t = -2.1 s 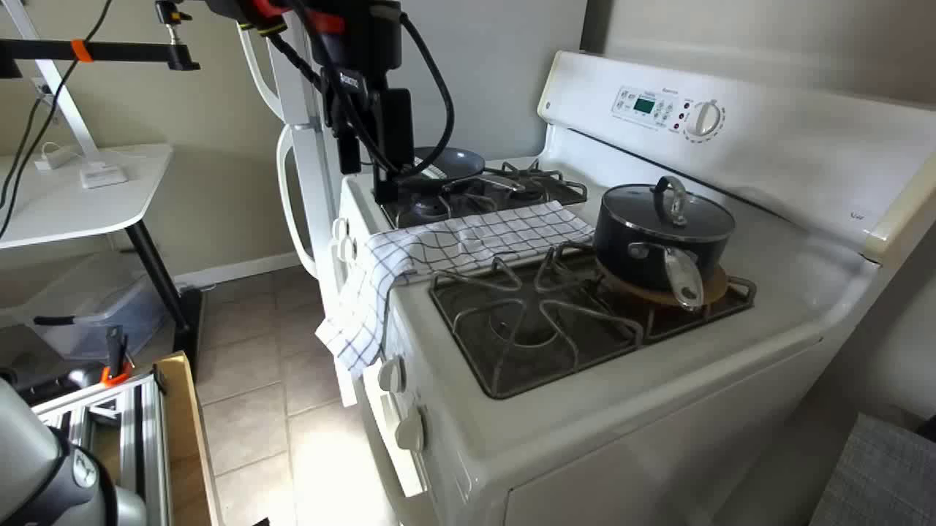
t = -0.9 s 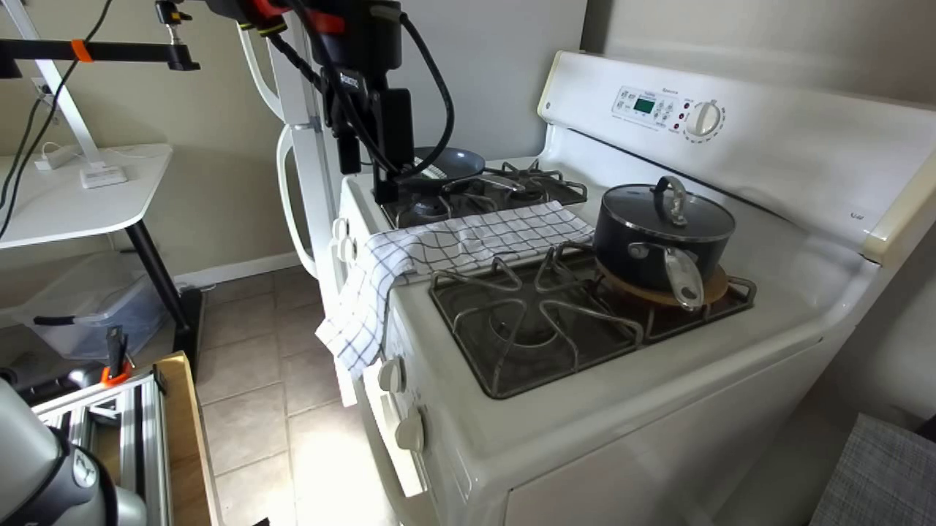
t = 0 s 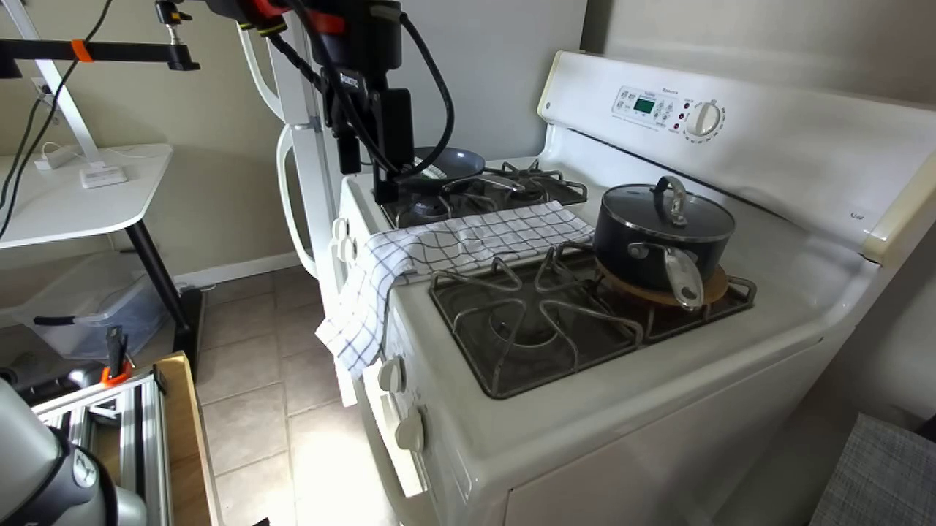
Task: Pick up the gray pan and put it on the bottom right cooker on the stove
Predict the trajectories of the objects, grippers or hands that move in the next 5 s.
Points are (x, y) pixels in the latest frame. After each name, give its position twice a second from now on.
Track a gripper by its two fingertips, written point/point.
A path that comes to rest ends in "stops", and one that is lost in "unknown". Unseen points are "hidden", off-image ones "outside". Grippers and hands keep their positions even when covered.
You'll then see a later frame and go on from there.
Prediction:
gripper: (388, 203)/(353, 176) (416, 172)/(385, 148) (425, 126)/(402, 104) (427, 124)/(404, 102) (414, 143)/(407, 125) (393, 154)/(390, 137) (388, 161)/(387, 143) (389, 185)/(392, 161) (400, 184)/(405, 159) (401, 185)/(406, 157) (418, 197)/(419, 166)

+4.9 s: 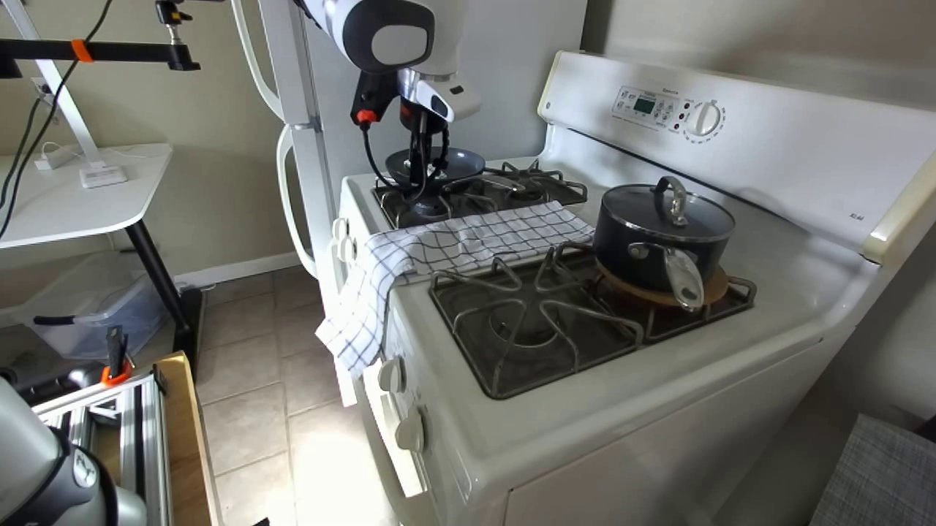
gray frying pan: (440, 169) (440, 169) (439, 169) (439, 169) (463, 171) (487, 171) (498, 163) (505, 177) (505, 205) (502, 222) (499, 239)
white and green scrub brush: (424, 168) (424, 168) (423, 168) (425, 167) (447, 169) (468, 168) (479, 161) (484, 174) (482, 202) (478, 217) (473, 233)
gripper: (416, 192)/(418, 162) (421, 203)/(422, 178) (422, 196)/(423, 189) (420, 192)/(420, 191) (442, 194)/(443, 193) (460, 189)/(461, 188) (471, 180)/(472, 179) (466, 195)/(466, 194) (471, 228)/(472, 227) (467, 231)/(469, 230) (438, 246)/(440, 245)

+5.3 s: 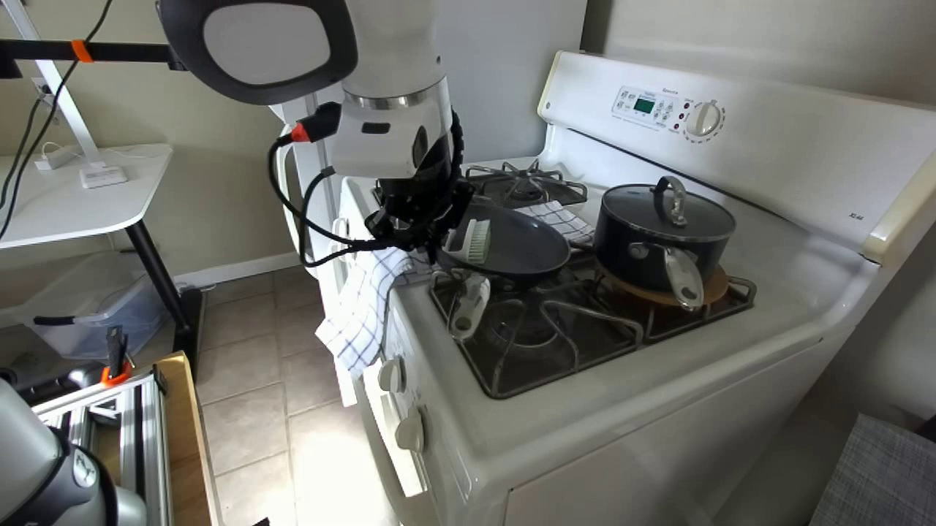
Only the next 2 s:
gray frying pan: (497, 248) (510, 259) (524, 269) (528, 276) (533, 284)
white and green scrub brush: (471, 241) (483, 249) (494, 257) (502, 265) (509, 272)
gripper: (432, 260)/(434, 259) (442, 266)/(444, 265) (450, 276)/(452, 275) (458, 282)/(460, 281) (464, 286)/(467, 284)

